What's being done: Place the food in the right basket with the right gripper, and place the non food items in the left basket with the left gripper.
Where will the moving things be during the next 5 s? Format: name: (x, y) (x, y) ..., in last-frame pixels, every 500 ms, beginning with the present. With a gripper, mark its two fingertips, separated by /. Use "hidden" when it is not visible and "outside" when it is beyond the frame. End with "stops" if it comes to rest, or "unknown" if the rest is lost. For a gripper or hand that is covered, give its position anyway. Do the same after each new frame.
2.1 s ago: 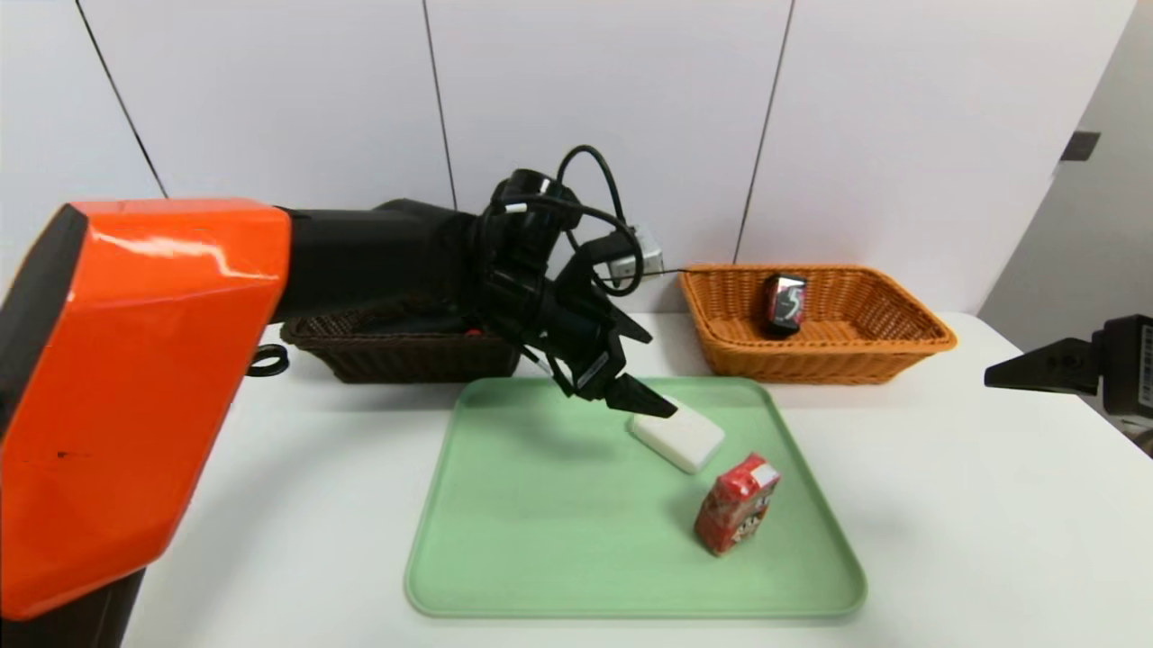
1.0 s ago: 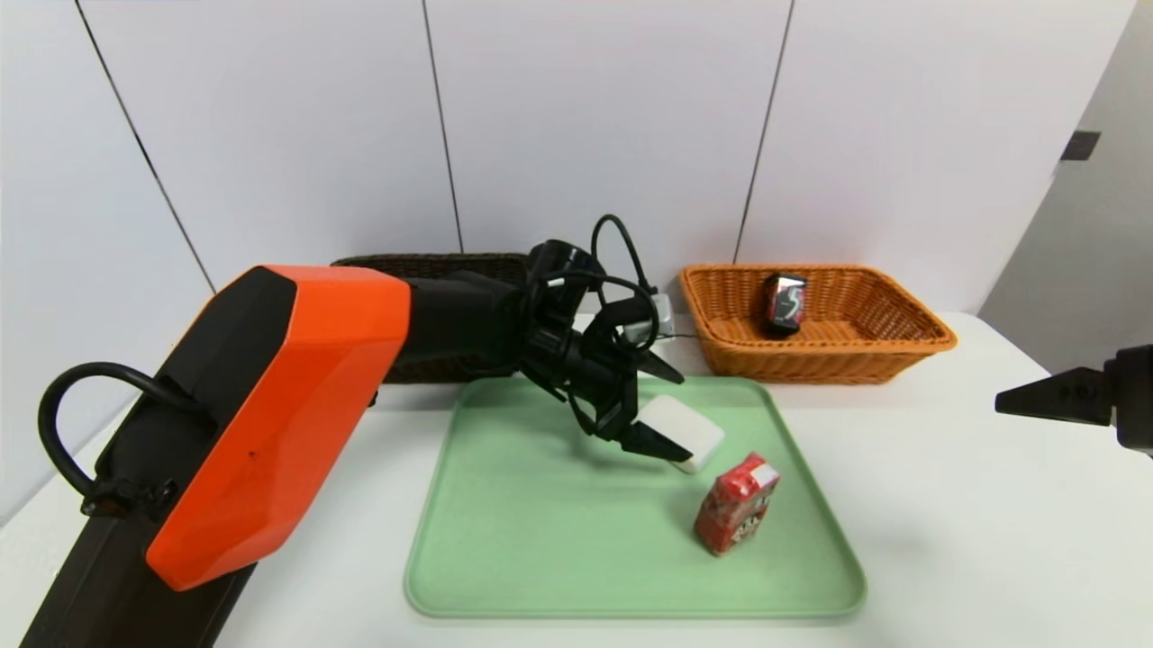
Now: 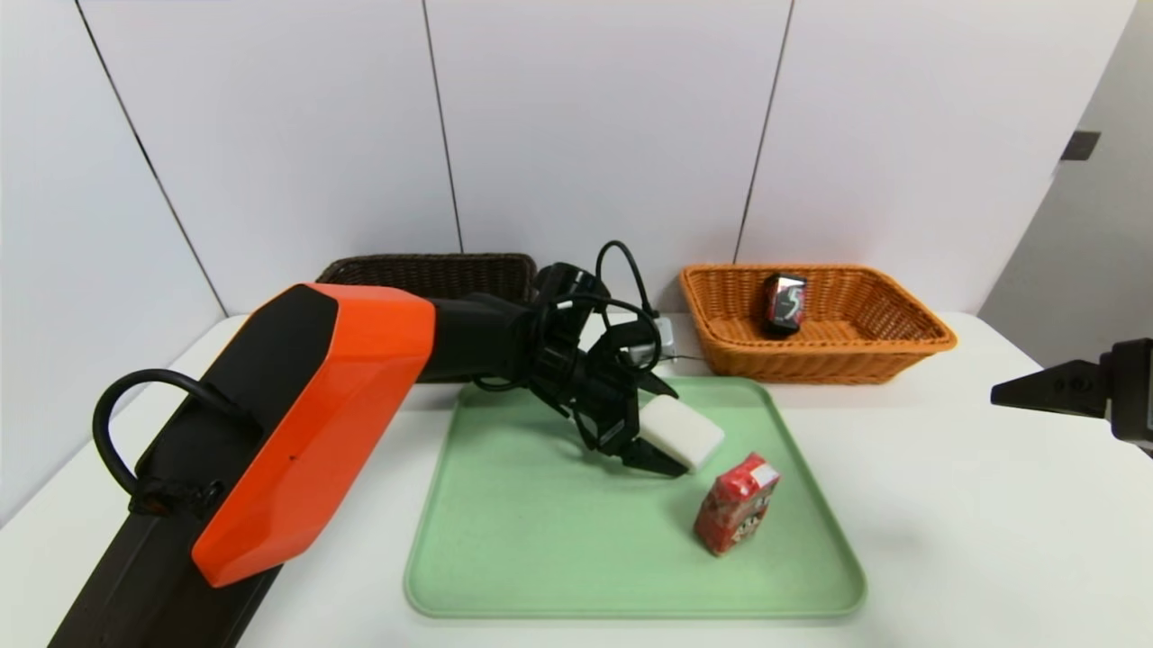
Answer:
white soap bar: (676, 434) (694, 432) (703, 427) (697, 390) (677, 325) (617, 250) (553, 241) (494, 264) (478, 301) (482, 314) (484, 315)
robot's left gripper: (675, 397)/(686, 464) (678, 412)/(684, 451) (679, 406)/(685, 444) (674, 376)/(681, 414) (653, 320)/(664, 356) (594, 241)/(614, 268) (504, 221)/(523, 243) (449, 253)/(468, 268) (452, 293)/(470, 307) (446, 296)/(472, 316) (425, 224)/(461, 246)

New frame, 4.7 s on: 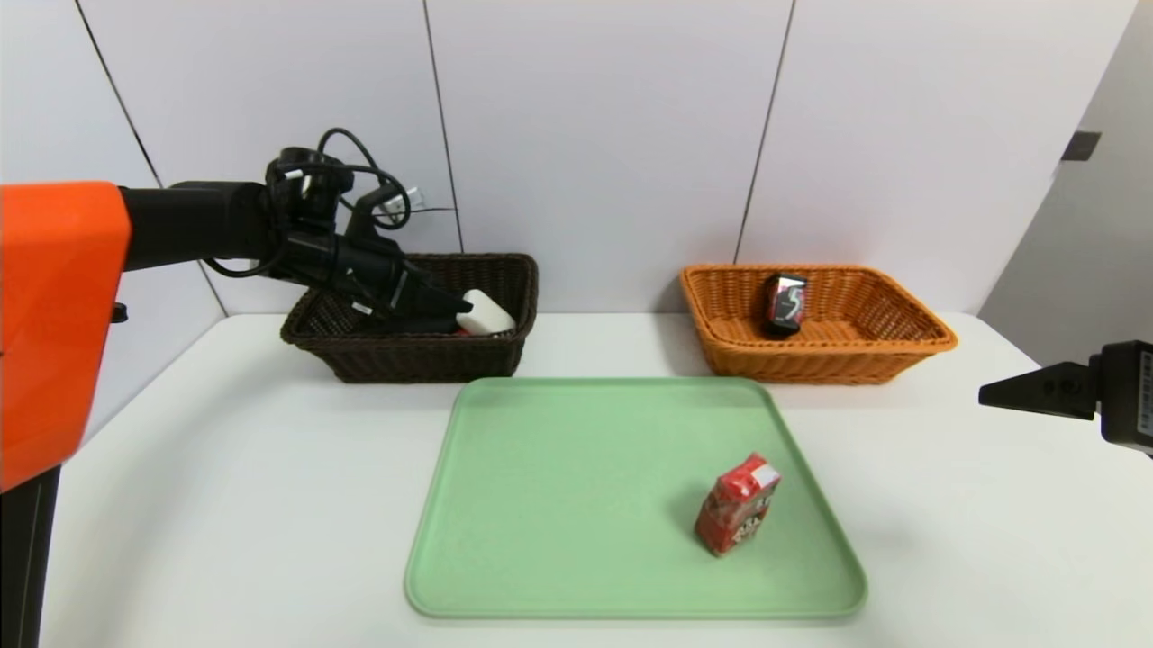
red drink carton: (735, 504) (735, 504) (735, 504) (735, 504) (735, 504) (735, 504) (735, 504) (736, 495) (741, 450) (748, 400) (786, 282)
robot's left gripper: (441, 283)/(470, 305) (419, 205)/(457, 223) (433, 205)/(494, 216) (416, 250)/(507, 262) (296, 326)/(400, 347) (246, 361)/(354, 387) stops
robot's right gripper: (987, 402)/(1114, 431) (991, 402)/(1117, 432) (979, 394)/(1102, 424) (920, 381)/(1032, 391) (806, 403)/(910, 389) (728, 467)/(827, 432) (705, 514)/(798, 472) (707, 530)/(782, 494) (729, 514)/(758, 500) (747, 423)/(777, 412) (787, 285)/(818, 284)

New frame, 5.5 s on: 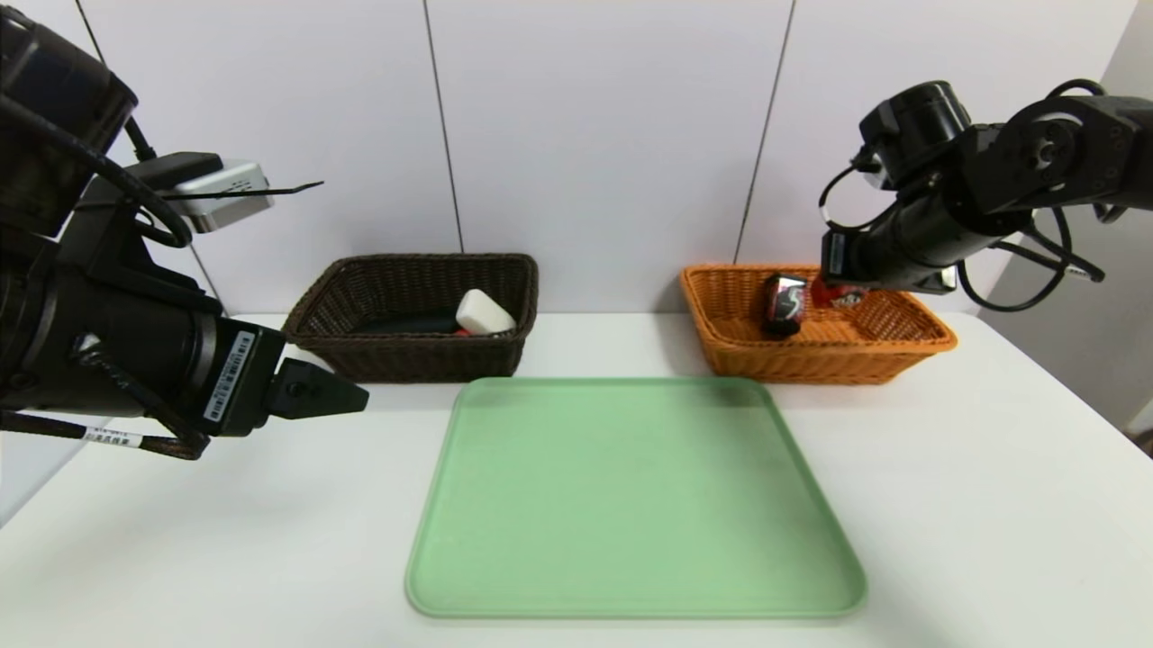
red drink carton: (843, 281) (839, 298) (835, 315) (836, 320) (841, 338) stops
robot's left gripper: (253, 367)/(360, 394) (263, 359)/(368, 384) (266, 359)/(371, 384) (263, 354)/(368, 379) (190, 329)/(305, 344) (66, 345)/(195, 354) outside/(51, 499) outside outside outside outside
robot's right gripper: (837, 284)/(864, 286) (856, 294)/(881, 297) (833, 305)/(879, 312) (831, 289)/(900, 300) (891, 252)/(985, 270) (986, 306)/(1110, 326) (1147, 433)/outside outside outside outside outside

